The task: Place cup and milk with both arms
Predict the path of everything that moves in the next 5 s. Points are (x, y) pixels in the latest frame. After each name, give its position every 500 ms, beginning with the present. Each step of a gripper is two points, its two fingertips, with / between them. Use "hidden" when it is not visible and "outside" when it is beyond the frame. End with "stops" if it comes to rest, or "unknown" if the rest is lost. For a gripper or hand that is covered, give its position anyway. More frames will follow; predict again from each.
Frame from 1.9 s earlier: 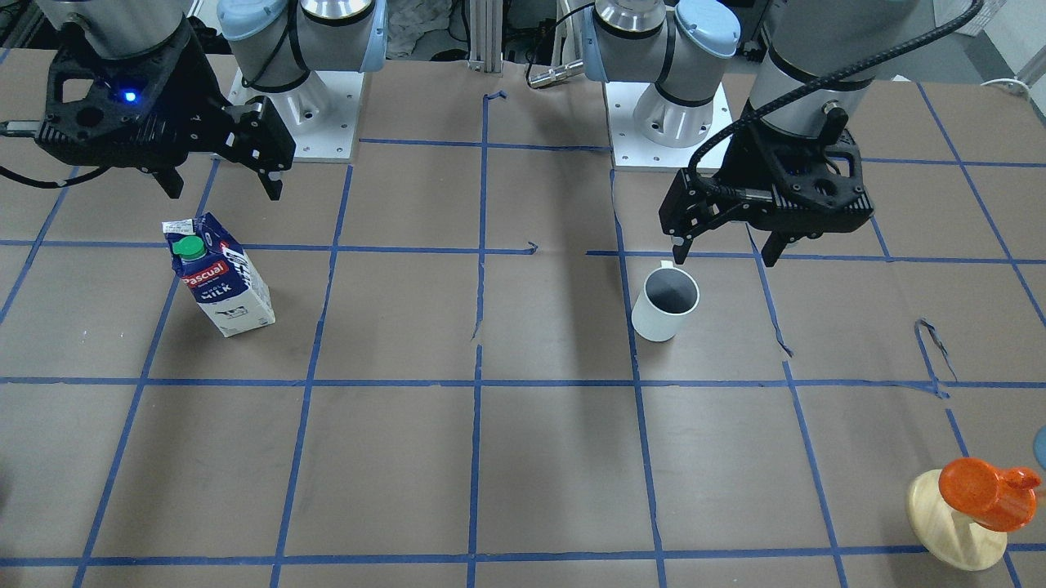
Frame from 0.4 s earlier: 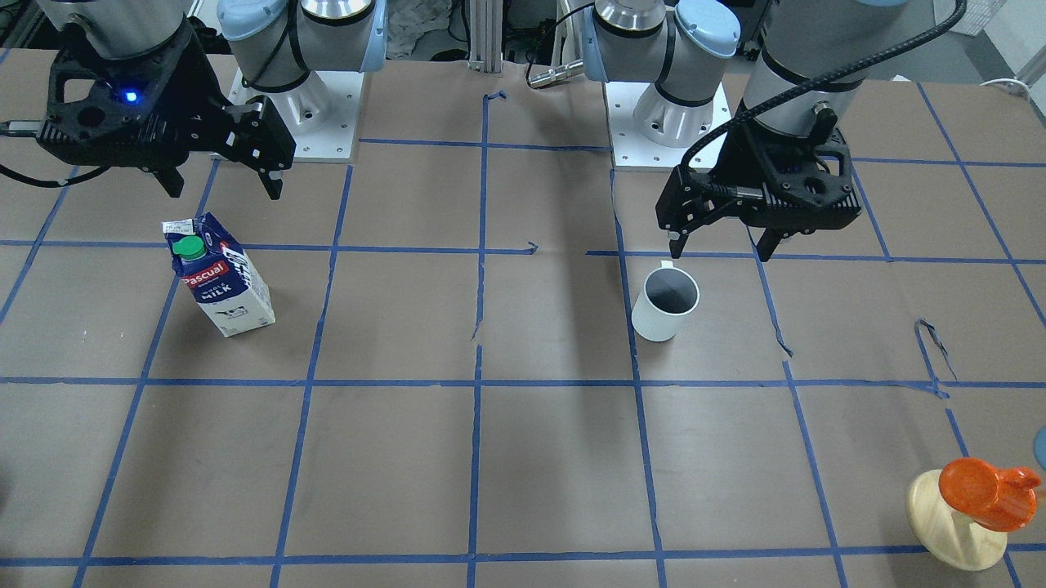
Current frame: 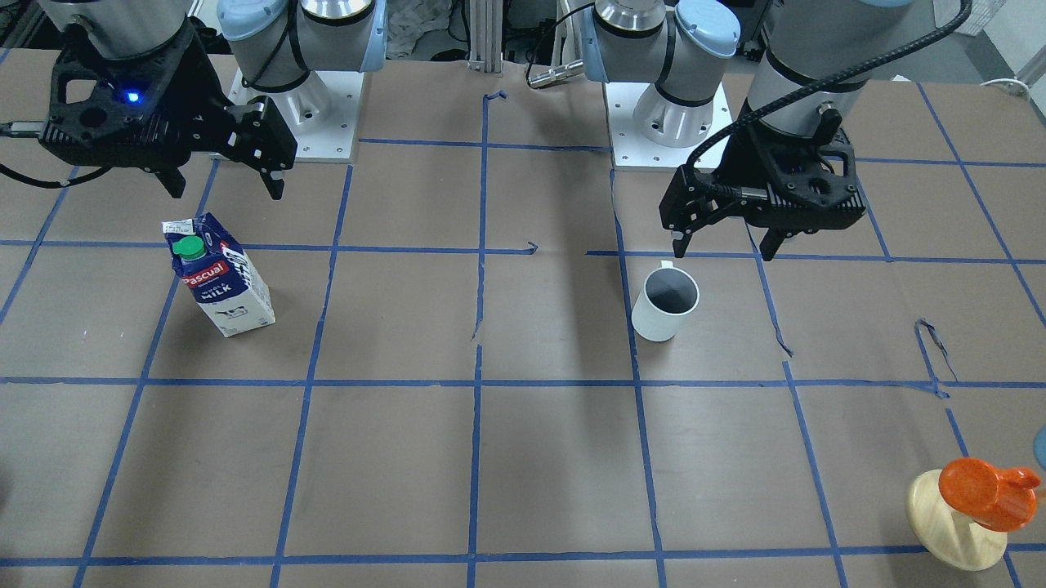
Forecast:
robot's left gripper: (759, 255)/(680, 254) (758, 251)/(681, 249) (760, 250)/(683, 248) (762, 250)/(685, 248) (755, 251)/(683, 242) (754, 262)/(691, 250) (736, 272)/(679, 261) (734, 286)/(678, 276) (726, 295)/(675, 286) (706, 299)/(669, 293) (683, 302)/(680, 301)

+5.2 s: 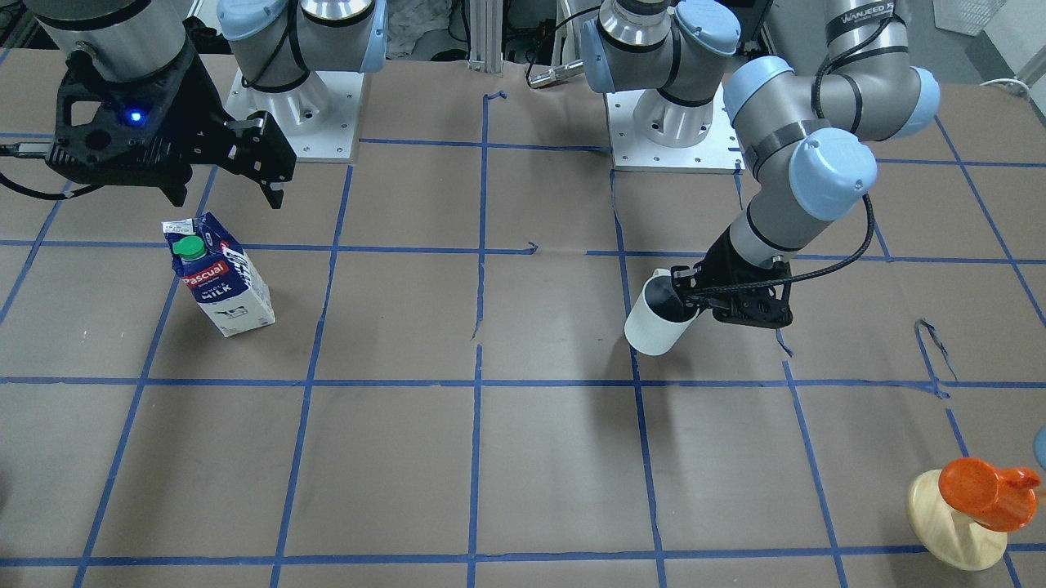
white mug: (662, 314) (619, 358) (560, 411) (503, 461) (486, 476) stops
blue and white milk carton: (221, 278) (221, 278) (221, 278) (221, 278) (221, 278) (221, 278) (221, 278) (221, 278) (216, 281) (202, 297) (218, 347)
robot's left gripper: (691, 311)/(688, 311) (680, 346)/(677, 346) (600, 408)/(597, 408) (540, 450)/(537, 450) (519, 464)/(511, 465) (595, 460)/(530, 461) (723, 353)/(639, 350) (750, 268)/(670, 263) (764, 279)/(682, 267) stops
robot's right gripper: (275, 204)/(187, 201) (276, 204)/(188, 201) (276, 204)/(188, 201) (276, 203)/(187, 200) (275, 206)/(187, 204) (236, 224)/(152, 233) (225, 245)/(154, 262) (229, 240)/(165, 259) (212, 246)/(182, 255) (198, 258)/(167, 263) (218, 302)/(185, 303)

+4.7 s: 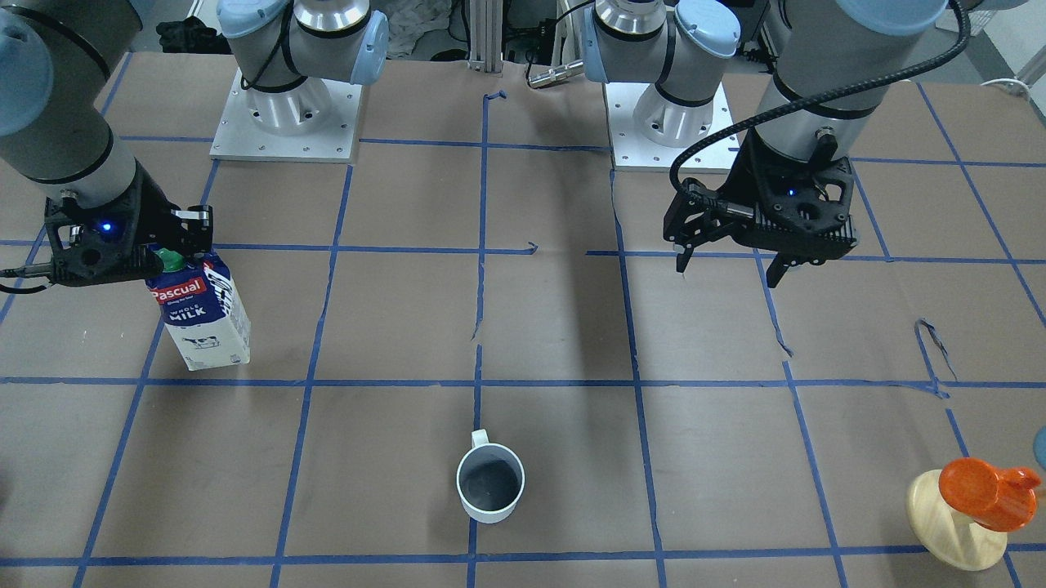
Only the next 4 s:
blue and white milk carton: (198, 304) (227, 367) (291, 419) (377, 458) (390, 463) (402, 469) stops
robot's right gripper: (199, 266)/(168, 269) (230, 329)/(196, 330) (307, 395)/(275, 393) (396, 421)/(366, 418) (408, 429)/(379, 427) (416, 433)/(372, 430) (384, 364)/(296, 362) (319, 238)/(227, 238) (307, 215)/(217, 215)

